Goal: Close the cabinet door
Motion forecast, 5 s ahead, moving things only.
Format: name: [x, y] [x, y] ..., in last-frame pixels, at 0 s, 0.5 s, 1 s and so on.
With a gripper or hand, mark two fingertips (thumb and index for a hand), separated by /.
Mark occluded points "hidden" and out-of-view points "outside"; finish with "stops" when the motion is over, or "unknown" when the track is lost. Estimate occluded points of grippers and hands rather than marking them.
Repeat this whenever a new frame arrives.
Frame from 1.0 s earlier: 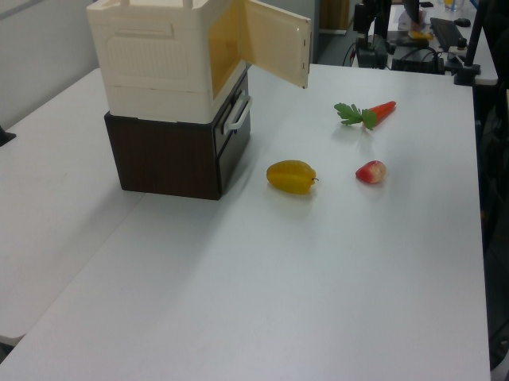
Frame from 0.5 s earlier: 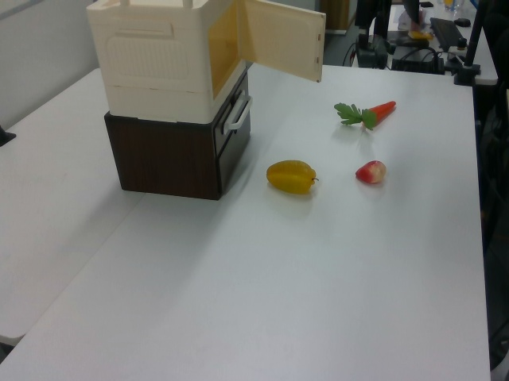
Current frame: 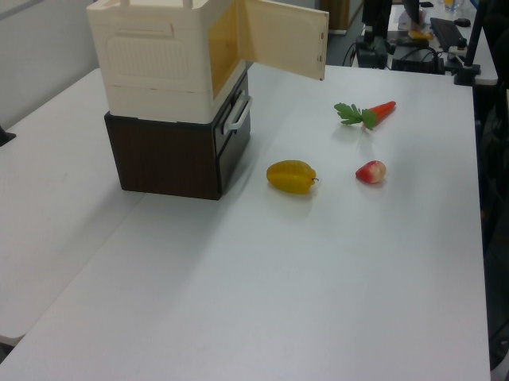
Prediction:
cream cabinet door: [285, 36] [286, 36] [287, 35] [280, 39] [264, 43] [242, 46] [230, 45] stops
human hand: outside outside outside [507, 34]/[503, 29] [503, 34]/[501, 28] [497, 35]/[498, 28] [491, 32]/[495, 24] [492, 32]/[496, 25] [500, 38]/[503, 33] outside outside
gripper: [380, 37]/[370, 43] [372, 47]/[371, 48] [348, 41]/[348, 41] [305, 50]/[305, 50] [288, 63]/[288, 63] [249, 76]/[249, 76] [231, 75]/[231, 75] [222, 72]/[221, 73] [223, 79]/[222, 79] [279, 80]/[279, 80] [351, 67]/[346, 71]

